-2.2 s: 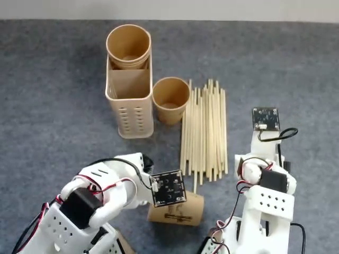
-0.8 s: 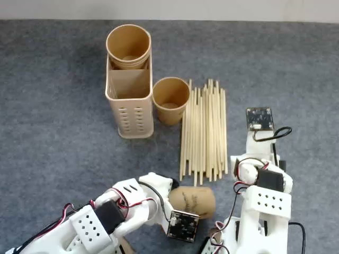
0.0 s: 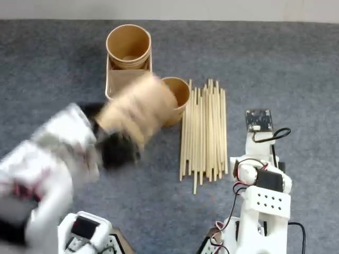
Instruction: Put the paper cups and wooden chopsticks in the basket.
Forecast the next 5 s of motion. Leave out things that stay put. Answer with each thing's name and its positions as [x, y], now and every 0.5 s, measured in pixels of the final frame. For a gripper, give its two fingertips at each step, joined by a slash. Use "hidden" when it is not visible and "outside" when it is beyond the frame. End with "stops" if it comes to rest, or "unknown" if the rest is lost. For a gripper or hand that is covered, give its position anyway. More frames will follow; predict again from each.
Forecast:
brown paper cup: [138, 108] [123, 42] [126, 45] [126, 45] [127, 44] stops
brown paper cup: [171, 101] [171, 101] [171, 101] [171, 101] [171, 101] [171, 101] [171, 101] [171, 101] [173, 99] [164, 39] [136, 35]
left gripper: [117, 113]/[114, 106] [112, 44]/[107, 40] [113, 47]/[107, 44] [111, 48]/[102, 44] [104, 41]/[91, 36] [81, 68]/[67, 65] [72, 108]/[60, 109] [74, 121]/[64, 124] stops
right gripper: [246, 163]/[253, 163] [238, 166]/[244, 165] [235, 168]/[242, 167] [234, 168]/[240, 168] [234, 168]/[240, 168] [227, 137]/[236, 136] [203, 92]/[217, 89] [185, 87]/[200, 84] [186, 94]/[194, 93] [186, 42]/[193, 40] [155, 38]/[162, 35]

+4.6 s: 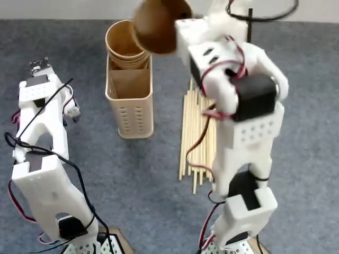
brown paper cup: [162, 24] [129, 38] [130, 36] [130, 36] [130, 35] [130, 35] [128, 37] [128, 40] [130, 41] [127, 40] [124, 41]
left gripper: [76, 122]/[66, 125] [76, 122]/[66, 125] [77, 122]/[66, 125] [78, 123]/[67, 126] [79, 124]/[68, 126] [79, 123]/[69, 126] [79, 123]/[69, 126] [79, 123]/[69, 126] [80, 123]/[69, 126] [85, 113]/[74, 116] [96, 90]/[85, 91]
right gripper: [185, 29]/[192, 27] [148, 40]/[155, 38] [144, 39]/[155, 35] [138, 25]/[167, 23] [138, 25]/[176, 20] [141, 32]/[181, 24] [135, 34]/[166, 26] [135, 38]/[151, 33] [178, 51]/[188, 47] [228, 62]/[239, 61] [230, 93]/[239, 92]

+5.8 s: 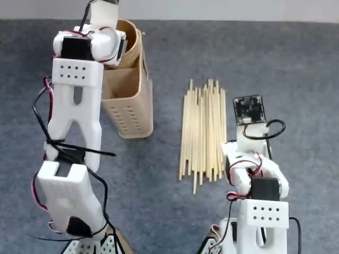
brown paper cup: [119, 44] [124, 46] [127, 46] stops
brown paper cup: [118, 41] [123, 43] [126, 43] [129, 44] stops
wooden chopstick: [219, 125] [219, 125] [219, 125] [219, 125] [219, 125] [219, 125] [219, 125] [219, 124] [223, 120] [226, 115] [194, 84]
left gripper: [113, 53]/[102, 52] [119, 55]/[106, 53] [97, 85]/[84, 85] [74, 115]/[63, 117] [90, 126]/[79, 128] [93, 128]/[82, 129] stops
right gripper: [233, 142]/[240, 141] [232, 142]/[240, 142] [230, 129]/[240, 129] [229, 116]/[240, 115] [225, 124]/[236, 124] [221, 123]/[233, 123] [219, 122]/[230, 122] [218, 132]/[227, 131] [221, 129]/[228, 129] [224, 127]/[230, 126] [191, 83]/[197, 82]

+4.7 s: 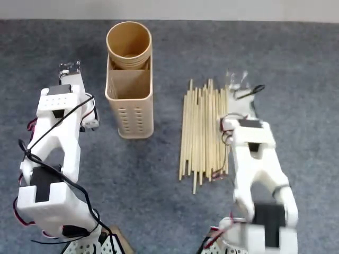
wooden chopstick: [227, 114] [172, 65] [144, 46] [134, 51] [144, 102] stops
wooden chopstick: [224, 131] [224, 131] [224, 131] [224, 131] [224, 131] [224, 131] [224, 131] [223, 130] [226, 114] [232, 86] [183, 50]
right gripper: [226, 126]/[230, 125] [169, 54]/[174, 53] [140, 37]/[148, 33] [135, 54]/[144, 47] [174, 62]/[191, 56] [225, 123]/[239, 122] [220, 140]/[232, 140] [219, 139]/[227, 138] [223, 123]/[229, 122] [229, 98]/[235, 98] [180, 47]/[187, 46]

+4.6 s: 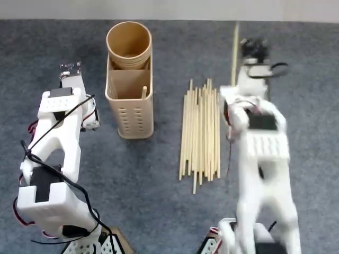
wooden chopstick: [233, 80] [171, 42] [140, 48] [147, 83] [147, 85] [147, 85] [147, 85] [147, 85] [147, 85] [147, 85] hidden
wooden chopstick: [215, 131] [215, 131] [215, 131] [215, 131] [215, 131] [215, 131] [217, 130] [221, 129] [223, 72] [163, 44] [132, 41]
wooden chopstick: [219, 135] [219, 135] [219, 135] [219, 135] [219, 135] [219, 135] [221, 135] [224, 135] [226, 77] [166, 47] [135, 44]
right gripper: [230, 93]/[236, 93] [167, 35]/[175, 34] [135, 41]/[143, 40] [144, 44]/[174, 33] [200, 110]/[221, 104] [215, 147]/[232, 144] [218, 149]/[231, 147] [221, 147]/[229, 146] [221, 96]/[228, 95] [160, 45]/[169, 43] [129, 38]/[138, 36]

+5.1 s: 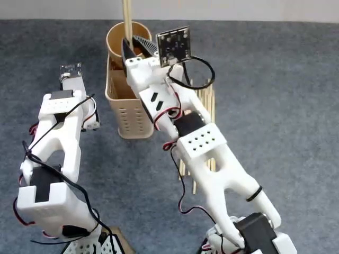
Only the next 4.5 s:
wooden chopstick: [128, 41] [115, 83] stops
wooden chopstick: [131, 44] [142, 84] [144, 85] stops
right gripper: [124, 39]/[133, 37] [123, 51]/[143, 44] [182, 68]/[190, 66] [206, 141]/[217, 139] [208, 147]/[218, 145] [205, 142]/[216, 139] [202, 137]/[214, 133] [210, 143]/[221, 141] [212, 147]/[222, 145] [209, 148]/[220, 146]

